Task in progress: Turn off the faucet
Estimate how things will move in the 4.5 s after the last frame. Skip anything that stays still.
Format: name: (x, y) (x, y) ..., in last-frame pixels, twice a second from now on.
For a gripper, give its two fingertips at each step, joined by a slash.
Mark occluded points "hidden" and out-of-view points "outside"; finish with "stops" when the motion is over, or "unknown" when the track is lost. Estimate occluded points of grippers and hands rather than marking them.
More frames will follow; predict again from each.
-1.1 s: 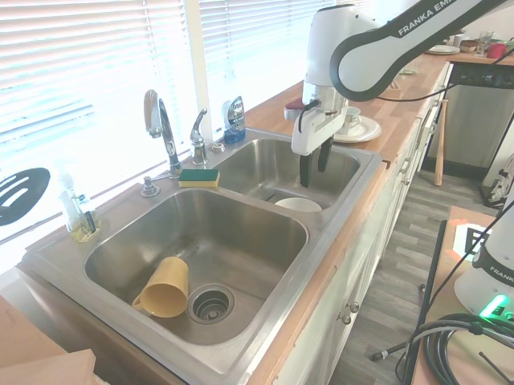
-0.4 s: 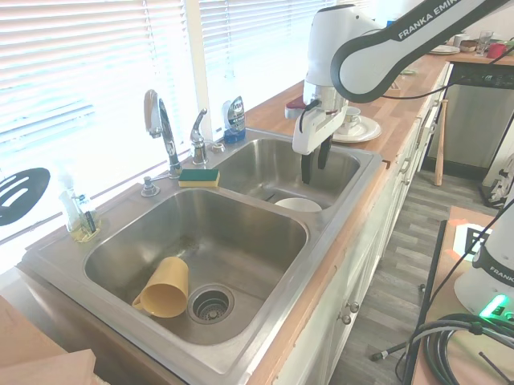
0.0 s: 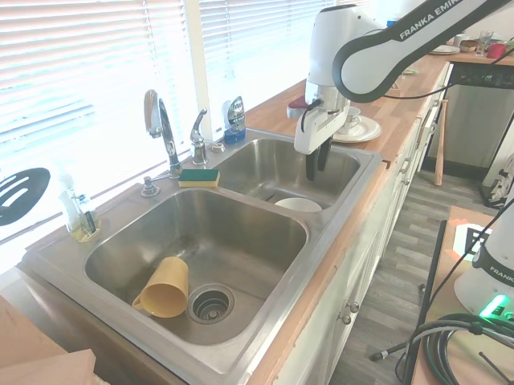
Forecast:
chrome faucet handle: (198, 128) (198, 128) (198, 128) (198, 128) (198, 128) (198, 128) (200, 130) (202, 133) (202, 135) (202, 137)
robot gripper: (311, 180)/(320, 170) (324, 177)/(328, 174) (272, 143)/(275, 141) (221, 117)/(223, 115) (201, 105)/(204, 103) (200, 110)/(202, 109) (202, 118)/(204, 116) (204, 125)/(207, 123) (209, 132)/(212, 130) (213, 136)/(215, 135)

